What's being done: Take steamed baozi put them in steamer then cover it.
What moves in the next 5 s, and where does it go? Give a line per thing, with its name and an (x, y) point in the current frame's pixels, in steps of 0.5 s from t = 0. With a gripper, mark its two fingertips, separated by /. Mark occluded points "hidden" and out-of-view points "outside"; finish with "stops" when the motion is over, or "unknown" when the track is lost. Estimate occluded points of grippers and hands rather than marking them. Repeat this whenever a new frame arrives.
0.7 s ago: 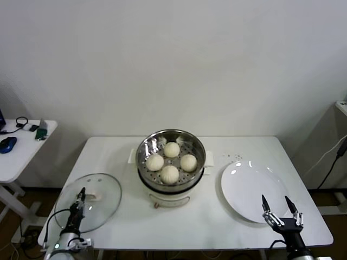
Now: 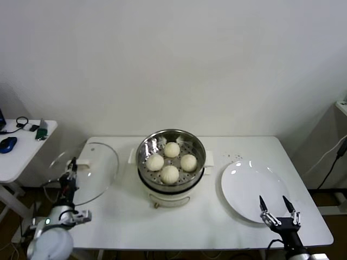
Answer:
glass lid with white handle: (81, 174) (116, 163) (150, 153) (171, 148) (171, 153) (170, 157) stops
robot's left gripper: (76, 159)/(76, 160) (99, 130)/(100, 131) (147, 122)/(148, 123) (170, 128)/(171, 129) (168, 139)/(168, 140) (167, 139)/(167, 140) (168, 139)/(168, 140) (167, 136)/(168, 142) (167, 133)/(170, 148) (161, 136)/(170, 152) (124, 143)/(146, 154)
robot's right gripper: (281, 197)/(258, 197) (279, 196)/(255, 196) (275, 195)/(252, 195) (275, 196)/(252, 197) (276, 196)/(254, 197) (277, 196)/(254, 197) (279, 196)/(256, 197) (278, 196)/(255, 197) (277, 195)/(254, 196) (278, 194)/(255, 194) (280, 193)/(257, 193)

